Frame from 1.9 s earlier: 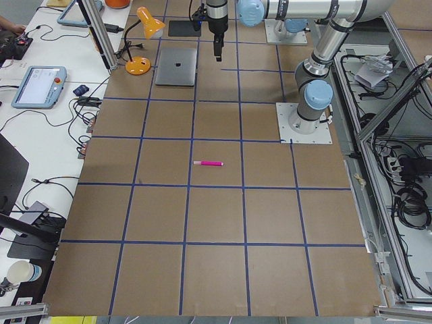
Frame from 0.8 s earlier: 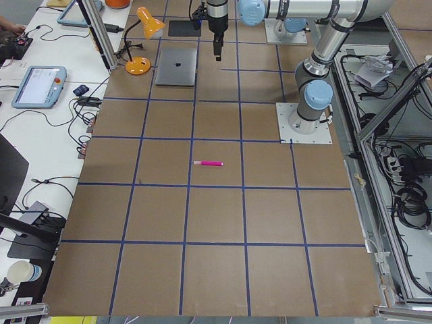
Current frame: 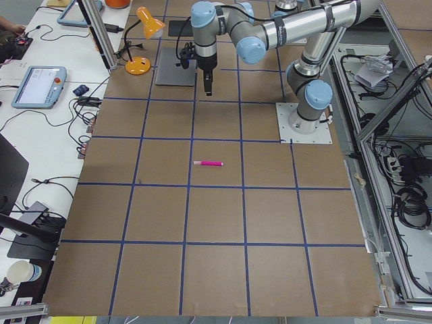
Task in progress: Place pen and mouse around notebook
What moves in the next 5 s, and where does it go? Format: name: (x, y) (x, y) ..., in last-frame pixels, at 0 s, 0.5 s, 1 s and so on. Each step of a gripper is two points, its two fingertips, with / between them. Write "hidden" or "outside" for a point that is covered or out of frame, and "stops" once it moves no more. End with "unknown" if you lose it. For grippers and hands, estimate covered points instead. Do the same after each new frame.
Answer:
pink pen: (208, 163) (208, 163) (208, 163) (208, 163) (208, 163) (208, 163) (208, 163) (207, 161) (206, 160) (199, 141) (195, 124)
white computer mouse: hidden hidden (217, 6) (217, 6) (217, 6) (214, 3) (205, 5) (194, 15) (182, 24) stops
right gripper: (209, 96)/(209, 89) (207, 126)/(208, 119) (206, 154)/(206, 146) (204, 159)/(205, 152) (203, 165)/(203, 158) (202, 168)/(202, 161) (201, 167)/(201, 161) (202, 165)/(202, 160) (202, 162)/(202, 159) (197, 144)/(196, 141) (194, 126)/(193, 124)
left gripper: outside outside (215, 9)/(215, 3) (216, 9)/(216, 4) (216, 9)/(216, 4) (214, 7)/(214, 2) (205, 9)/(205, 5) (194, 19)/(194, 14) (182, 28)/(182, 22) stops

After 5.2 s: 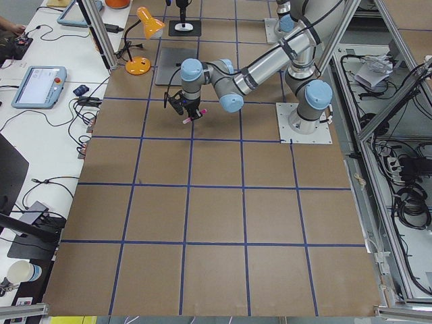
pink pen: (194, 116) (199, 98) (203, 80) (207, 67) (207, 68) stops
right gripper: (194, 119)/(192, 117) (199, 100)/(197, 99) (204, 82)/(202, 81) (208, 68)/(205, 68) (209, 69)/(206, 69) (210, 71)/(205, 70) (211, 72)/(205, 71) (207, 70)/(202, 69) (203, 67)/(199, 66) (203, 67)/(200, 65) (206, 69)/(205, 64)

